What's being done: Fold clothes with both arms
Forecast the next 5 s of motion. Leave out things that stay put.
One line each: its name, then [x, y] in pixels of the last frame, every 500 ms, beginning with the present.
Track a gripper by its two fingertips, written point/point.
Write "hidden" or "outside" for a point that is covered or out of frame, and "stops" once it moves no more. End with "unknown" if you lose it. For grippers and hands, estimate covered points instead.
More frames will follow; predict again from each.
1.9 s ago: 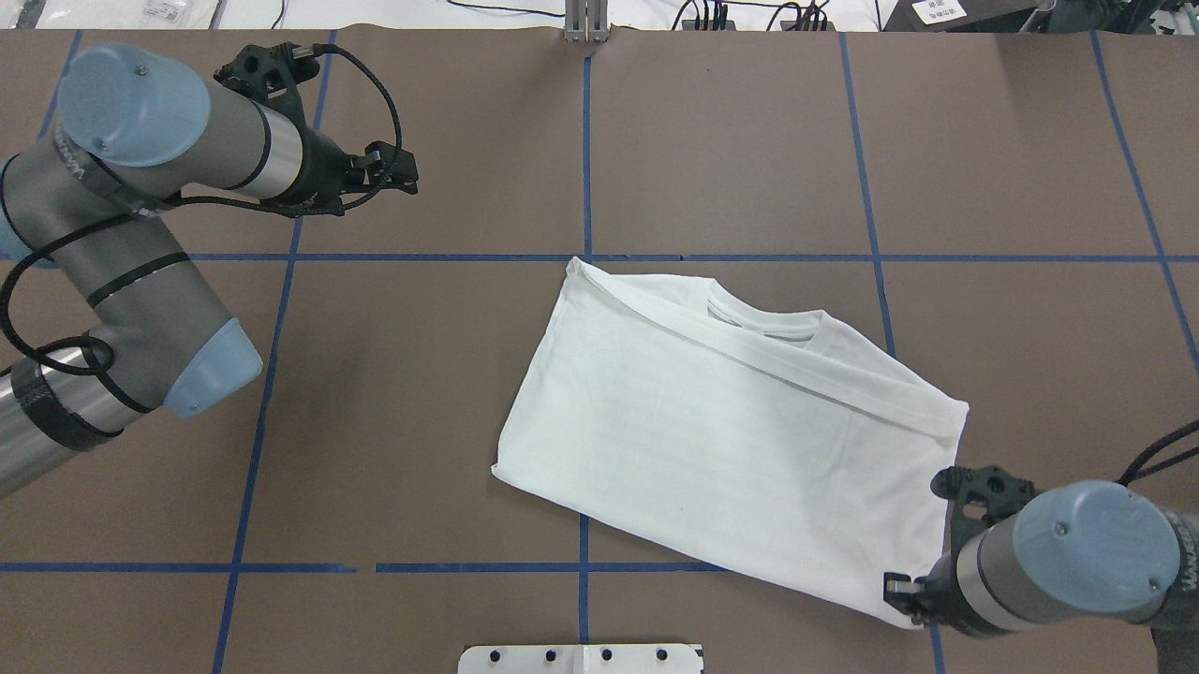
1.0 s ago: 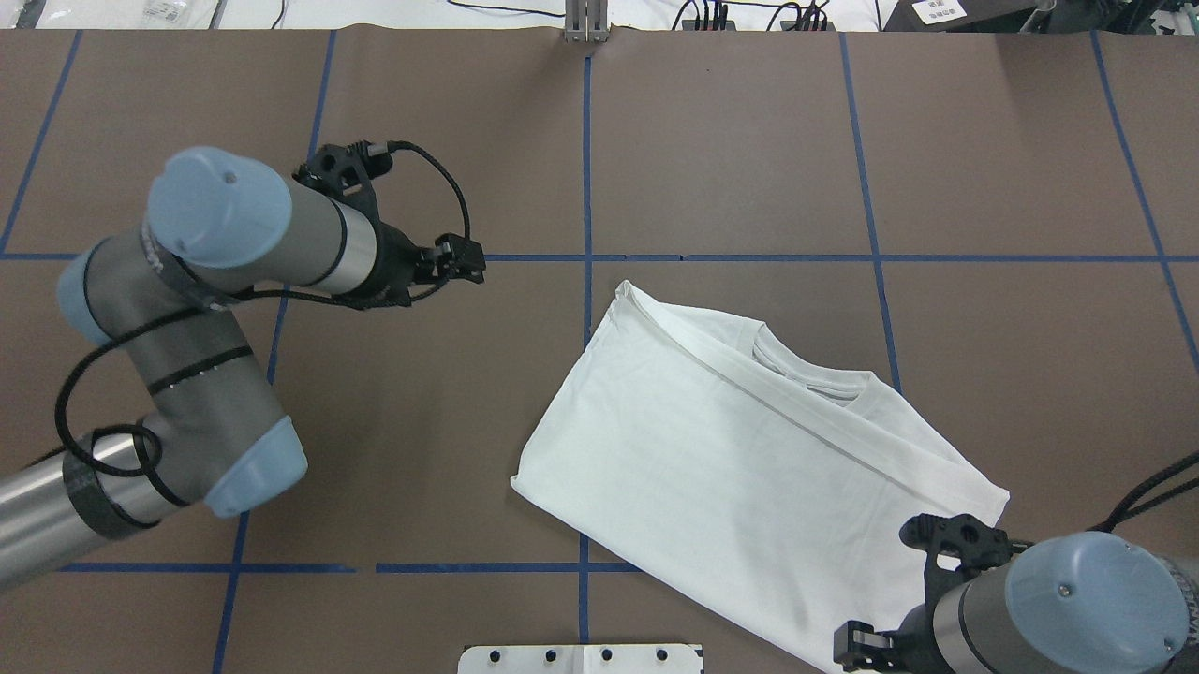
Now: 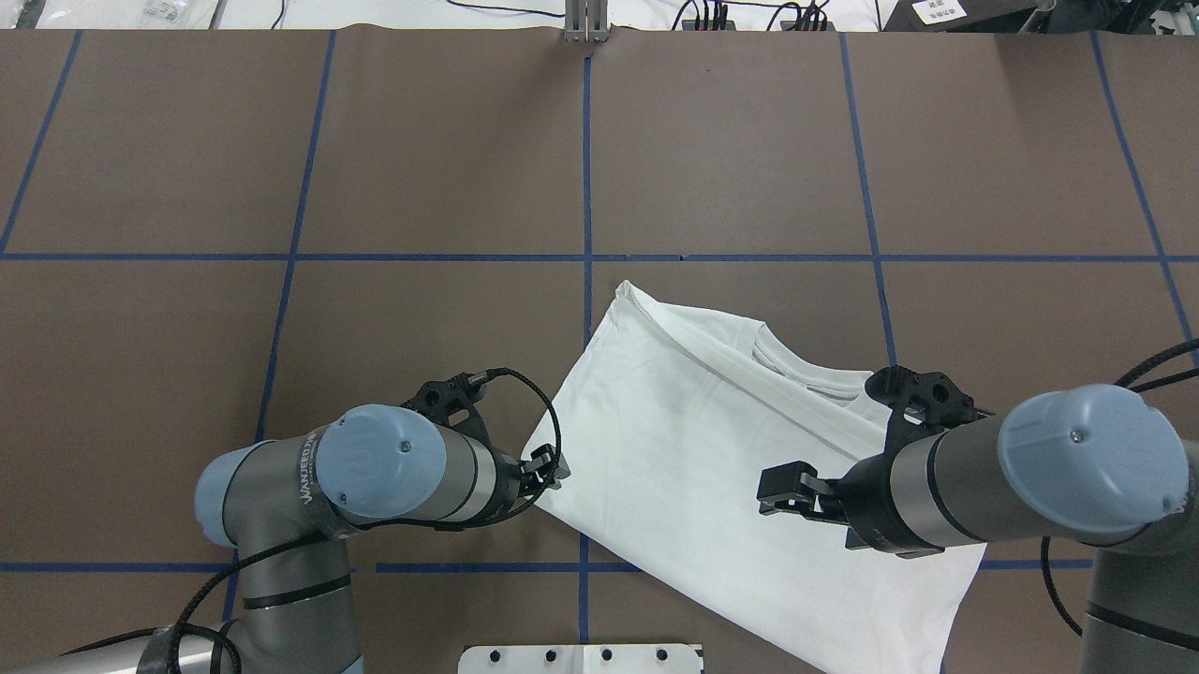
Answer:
white T-shirt: [755, 474] [755, 474] [756, 473] [747, 466] [695, 446] [654, 393] [613, 340] [590, 311] stops
robot's left gripper: [498, 508]/[556, 480] [503, 505]/[553, 479] [522, 497]/[552, 482] [525, 457]/[527, 456] [473, 370]/[474, 369] [449, 234]/[450, 234] [490, 151]/[491, 151] [478, 131]/[488, 127] [404, 125]/[458, 110] [331, 161]/[400, 152] [296, 202]/[371, 196]
robot's right gripper: [766, 506]/[844, 538] [766, 502]/[844, 533] [766, 499]/[844, 530] [761, 475]/[837, 509] [747, 452]/[822, 487] [739, 430]/[813, 465] [733, 410]/[807, 445] [736, 397]/[809, 430] [716, 375]/[790, 399] [663, 408]/[740, 408] [635, 455]/[705, 435]

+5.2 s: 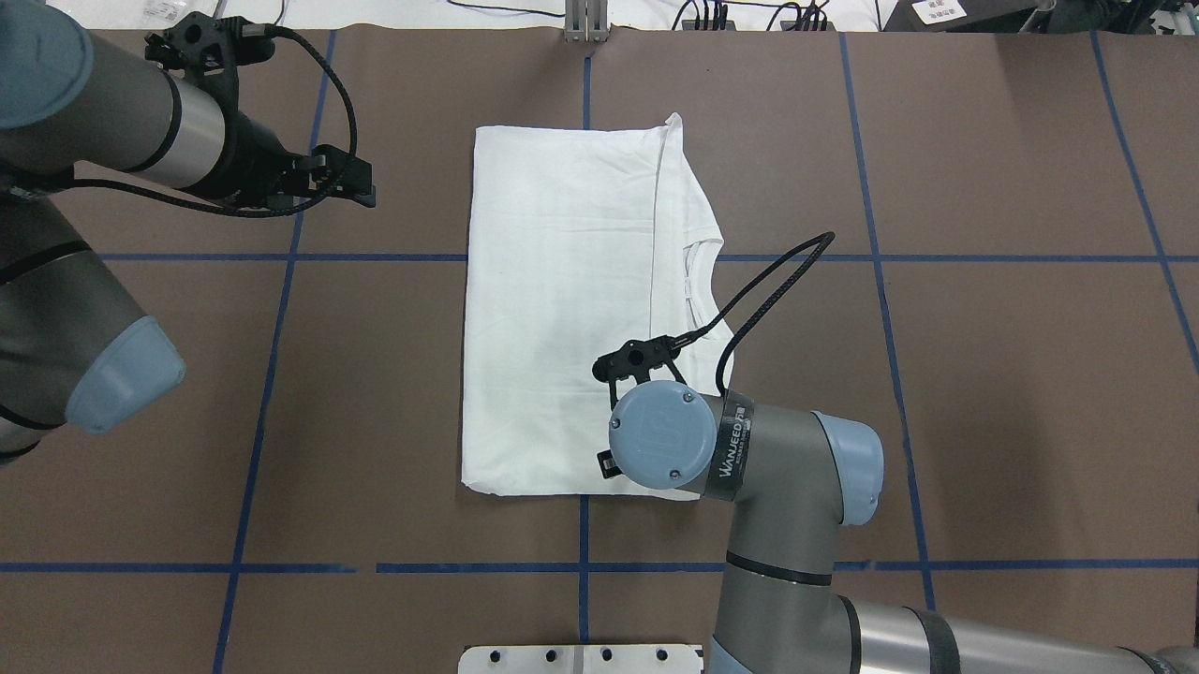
robot's right gripper: [633, 461]/[701, 437] [649, 468]/[715, 440] [652, 471]/[717, 442] [649, 475]/[714, 446] [656, 477]/[720, 447] [685, 467]/[749, 436] [741, 467]/[806, 434] [746, 435]/[815, 405] [685, 394]/[753, 365] [652, 373]/[716, 345] [656, 367]/[718, 339]

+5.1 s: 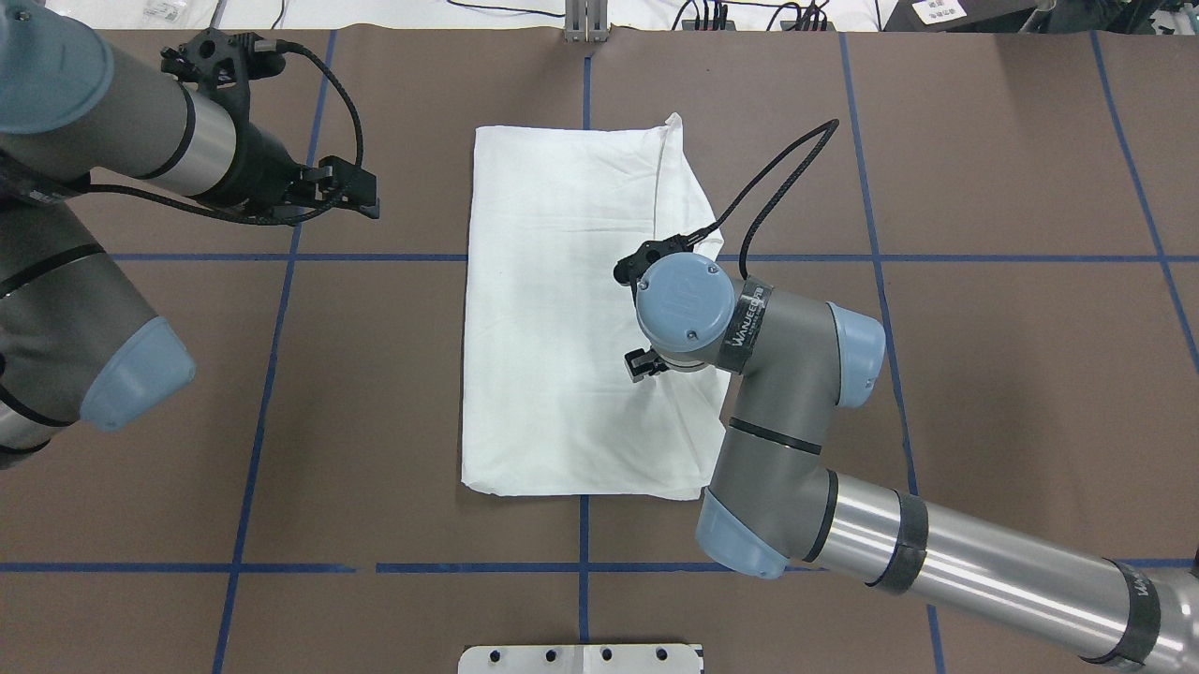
robot's left gripper: [301, 217]/[374, 211] [305, 216]/[379, 210] [311, 221]/[384, 214] [352, 282]/[424, 268] [437, 442]/[506, 421] [450, 478]/[511, 458] [462, 477]/[513, 460] [472, 474]/[505, 463] [494, 466]/[497, 466] stops
robot's right gripper: [658, 367]/[720, 340] [700, 364]/[761, 336] [787, 353]/[851, 324] [777, 345]/[845, 316] [762, 356]/[835, 337] [755, 359]/[828, 342] [751, 359]/[825, 343] [751, 359]/[825, 342] [745, 364]/[819, 352] [690, 415]/[766, 429] [673, 446]/[742, 480]

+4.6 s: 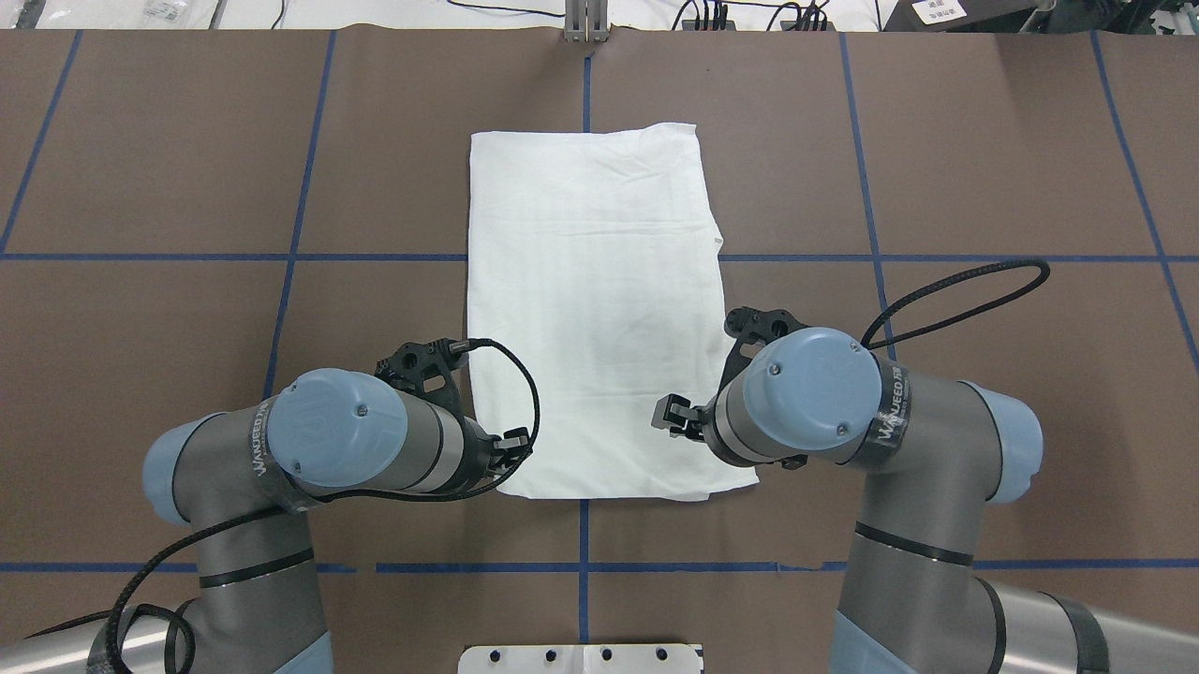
robot's right gripper: [679, 428]/[753, 450] [676, 450]/[743, 486] [680, 459]/[745, 496] [680, 463]/[744, 499] [679, 465]/[744, 501] [679, 467]/[743, 502] [676, 467]/[741, 502] [661, 463]/[724, 499] [669, 461]/[733, 497] [678, 464]/[741, 500] [680, 469]/[737, 501]

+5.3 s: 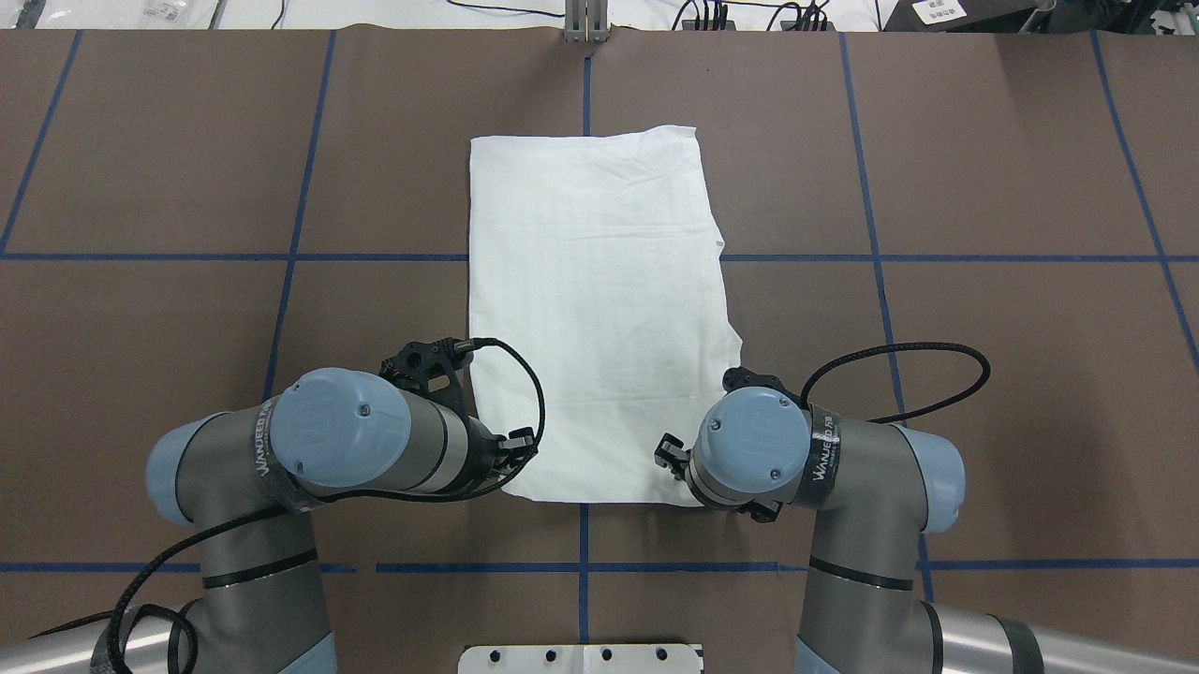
white T-shirt: [599, 318] [601, 322] [601, 329] [601, 337] [596, 349] [590, 360] [587, 364] [587, 349] [579, 342] [574, 336] [572, 330]
robot's left gripper: [507, 467]/[510, 466] [507, 468]/[510, 467] [508, 468]/[510, 467] [511, 481]/[514, 480] [509, 571]/[512, 569] [489, 553]/[492, 552] [462, 433]/[466, 431] [468, 350]/[471, 348] [458, 300]/[461, 299] [459, 277]/[462, 275] [459, 268]/[463, 265]
robot's right gripper: [683, 474]/[733, 502] [697, 482]/[710, 489] [698, 474]/[702, 477] [695, 488]/[699, 491] [701, 562]/[707, 565] [704, 520]/[710, 523] [689, 390]/[695, 393] [670, 311]/[675, 313] [665, 283]/[670, 285] [655, 270]/[660, 273] [653, 255]/[674, 267]

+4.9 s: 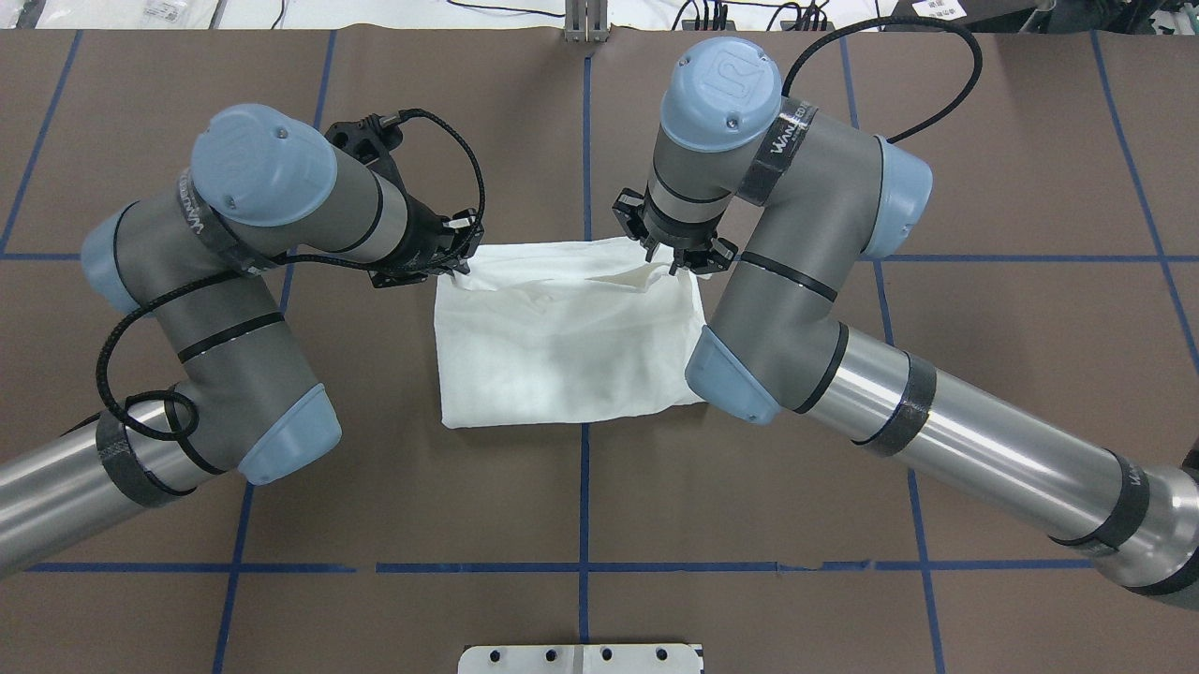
white T-shirt: [571, 331] [573, 326] [573, 326] [573, 326] [573, 326] [573, 326] [574, 325] [578, 319] [590, 307] stops
robot's left gripper: [459, 268]/[463, 267] [429, 271]/[481, 244] [411, 265]/[476, 230] [368, 253]/[438, 226] [351, 251]/[421, 225] [350, 252]/[420, 226] [348, 254]/[418, 229] [350, 257]/[420, 231] [352, 256]/[422, 231] [327, 251]/[398, 226] [105, 187]/[185, 181]
robot's right gripper: [656, 259]/[669, 266] [638, 231]/[700, 266] [640, 230]/[704, 263] [619, 211]/[680, 242] [609, 205]/[661, 232] [615, 216]/[660, 238] [635, 236]/[639, 238] [657, 219]/[659, 220] [669, 196]/[690, 208] [706, 139]/[767, 167] [900, 119]/[979, 127]

